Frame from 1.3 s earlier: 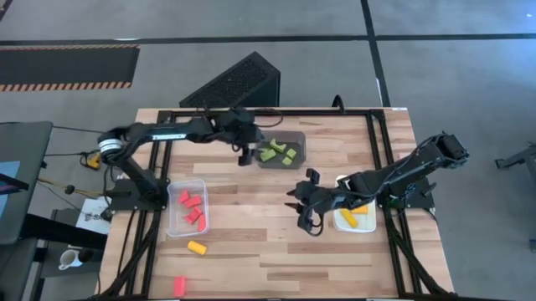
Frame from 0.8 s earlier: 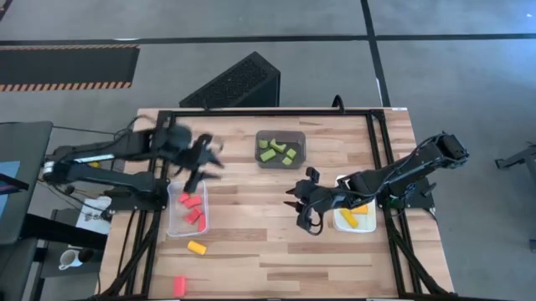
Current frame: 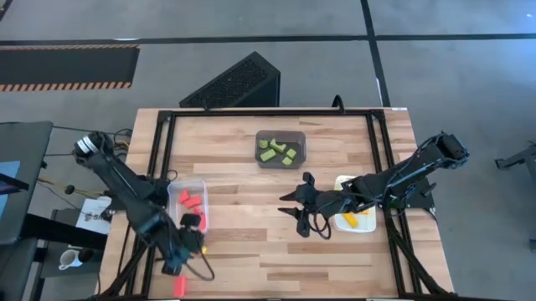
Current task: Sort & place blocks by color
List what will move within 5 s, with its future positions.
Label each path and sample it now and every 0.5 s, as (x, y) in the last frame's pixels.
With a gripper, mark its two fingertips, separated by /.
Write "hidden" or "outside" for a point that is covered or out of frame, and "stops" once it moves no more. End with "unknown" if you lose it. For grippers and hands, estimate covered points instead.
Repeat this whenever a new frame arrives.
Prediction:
robot's left gripper: (198, 247)/(195, 256) (201, 244)/(196, 260) (205, 247)/(200, 260) (201, 242)/(197, 254) (203, 246)/(198, 258) (212, 237)/(207, 248) (206, 231)/(202, 243) (206, 241)/(203, 253) (202, 244)/(200, 257) (189, 246)/(196, 256) (191, 240)/(201, 247)
robot's right gripper: (279, 210)/(281, 199) (280, 218)/(281, 208) (280, 219)/(281, 208) (281, 221)/(282, 210) (281, 220)/(282, 209) (281, 219)/(282, 208) (282, 224)/(283, 212) (282, 222)/(283, 211) (282, 222)/(283, 211) (283, 225)/(284, 214) (283, 227)/(284, 215)

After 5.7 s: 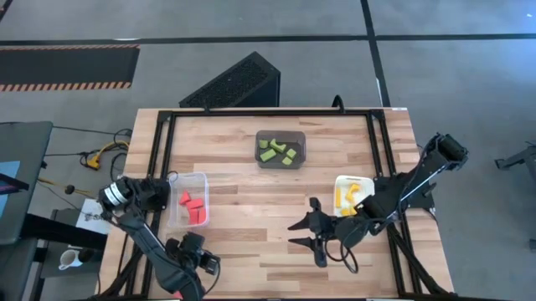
yellow cylinder block: hidden hidden (196, 241) (201, 242) (218, 247) (228, 253) (232, 256) (235, 256) (240, 253) (251, 245) (265, 235)
robot's left gripper: (197, 245)/(208, 250) (188, 240)/(199, 245) (189, 243)/(199, 249) (197, 244)/(200, 246) (218, 250)/(221, 255) (227, 253)/(230, 258) (233, 251)/(236, 256) (236, 253)/(238, 259) (238, 249)/(240, 255) (252, 248)/(254, 253) (249, 247)/(253, 256)
robot's right gripper: (289, 241)/(289, 230) (296, 250)/(296, 237) (296, 250)/(295, 237) (296, 249)/(295, 237) (287, 248)/(287, 236) (261, 265)/(255, 248) (249, 272)/(241, 250) (246, 263)/(239, 242) (245, 259)/(239, 238) (245, 258)/(240, 239) (250, 251)/(248, 243)

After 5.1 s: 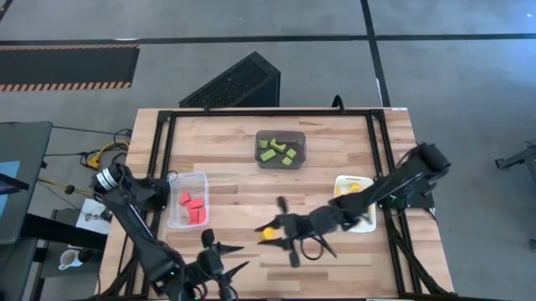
yellow cylinder block: (268, 233) hidden hidden (348, 198) (349, 199) (349, 200) (349, 200) hidden hidden (349, 200) (349, 200)
red rectangular block: hidden hidden (179, 286) (179, 286) (179, 286) (181, 286) (190, 281) (203, 273) hidden hidden hidden
robot's left gripper: (245, 246)/(249, 259) (202, 256)/(208, 268) (188, 266)/(195, 277) (172, 279)/(181, 287) (176, 278)/(188, 285) (171, 277)/(185, 284) (178, 282)/(190, 289) (210, 263)/(214, 267) (196, 212)/(200, 215) (183, 200)/(190, 204) (202, 197)/(211, 207)
robot's right gripper: (257, 244)/(255, 235) (331, 198)/(335, 191) (345, 205)/(349, 199) (345, 207)/(352, 198) (343, 209)/(349, 200) (342, 212)/(348, 202) (339, 214)/(344, 204) (327, 208)/(330, 196) (314, 202)/(315, 188) (313, 201)/(314, 187) (312, 196)/(313, 182)

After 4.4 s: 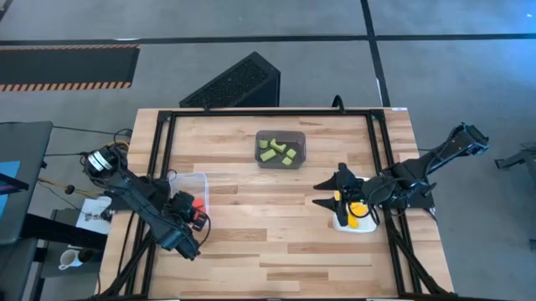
robot's left gripper: (183, 200)/(189, 204) (190, 199)/(201, 208) (206, 159)/(212, 167) (242, 157)/(242, 157) (261, 128)/(261, 128) (221, 119)/(221, 119) (192, 137)/(192, 137) (193, 150)/(193, 150) (202, 161)/(202, 161) (204, 168)/(204, 168) (205, 173)/(205, 173)
robot's right gripper: (313, 201)/(314, 187) (312, 199)/(314, 185) (320, 167)/(321, 151) (331, 146)/(331, 138) (354, 130)/(354, 129) (372, 138)/(372, 137) (376, 145)/(376, 144) (363, 156)/(363, 156) (344, 164)/(344, 163) (335, 171)/(335, 171) (334, 172)/(334, 170)

